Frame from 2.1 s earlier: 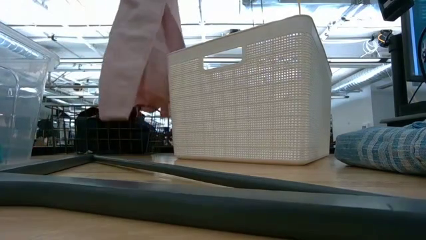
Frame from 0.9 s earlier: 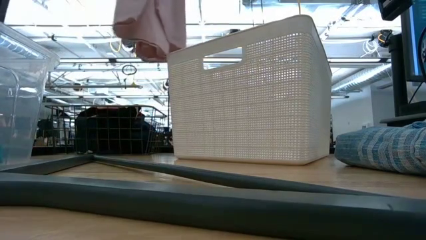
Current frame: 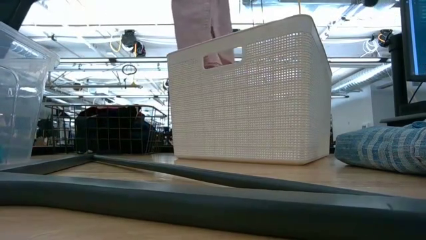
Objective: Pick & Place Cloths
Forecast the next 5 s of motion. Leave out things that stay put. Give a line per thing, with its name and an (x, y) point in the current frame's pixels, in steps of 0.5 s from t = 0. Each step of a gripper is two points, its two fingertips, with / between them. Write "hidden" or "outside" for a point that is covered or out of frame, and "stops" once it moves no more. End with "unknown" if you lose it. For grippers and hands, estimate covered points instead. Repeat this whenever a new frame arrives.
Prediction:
pink cloth: (202, 23) (224, 37) (234, 47) (259, 55) (257, 66) (249, 77) (243, 87) hidden hidden hidden hidden
left gripper: outside outside outside outside outside outside (250, 62)/(244, 63) (250, 79)/(239, 79) (250, 96)/(234, 96) (246, 99)/(227, 97) outside

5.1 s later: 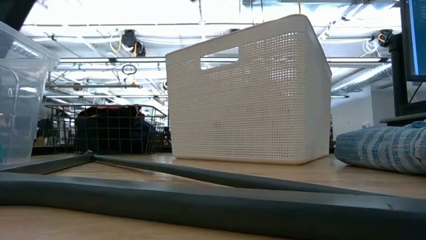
right gripper: outside outside outside outside outside outside outside (405, 75)/(386, 67) (419, 140)/(399, 137) (418, 144)/(405, 142) (418, 135)/(409, 134)

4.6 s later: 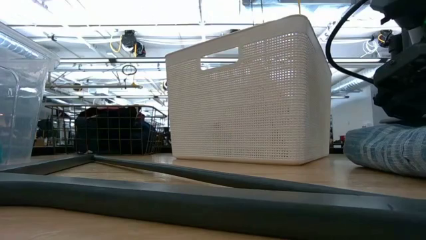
blue plaid cloth: (392, 149) (391, 145) (380, 132) (367, 115) (339, 72) hidden hidden hidden (271, 17) (262, 43) (256, 59)
right gripper: (418, 145)/(406, 143) (418, 133)/(409, 131) (404, 107)/(396, 106) (386, 79)/(378, 78) outside outside outside outside outside outside (261, 47)/(279, 48)

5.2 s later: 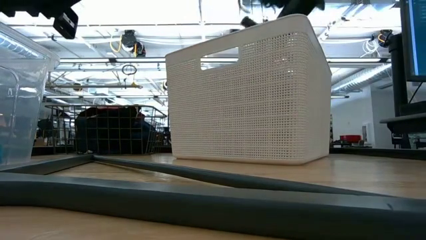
left gripper: outside outside outside (90, 3)/(88, 7) (90, 3)/(88, 7) (90, 3)/(88, 7) (91, 4)/(89, 8) (95, 7)/(93, 10) (91, 9)/(89, 12) (85, 16)/(83, 19) (93, 46)/(91, 49)
right gripper: (254, 59)/(278, 60) (261, 77)/(284, 78) (261, 75)/(284, 77) (261, 42)/(282, 43) outside outside outside outside outside (357, 25)/(360, 27) (352, 50)/(354, 52)

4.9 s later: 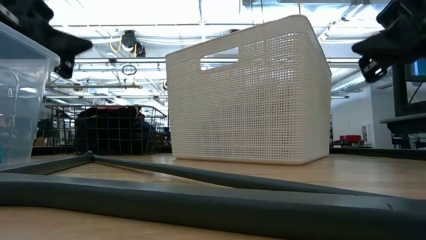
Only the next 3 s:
left gripper: (92, 43)/(90, 46) (97, 56)/(95, 59) stops
right gripper: (352, 47)/(355, 50) (349, 59)/(352, 62) stops

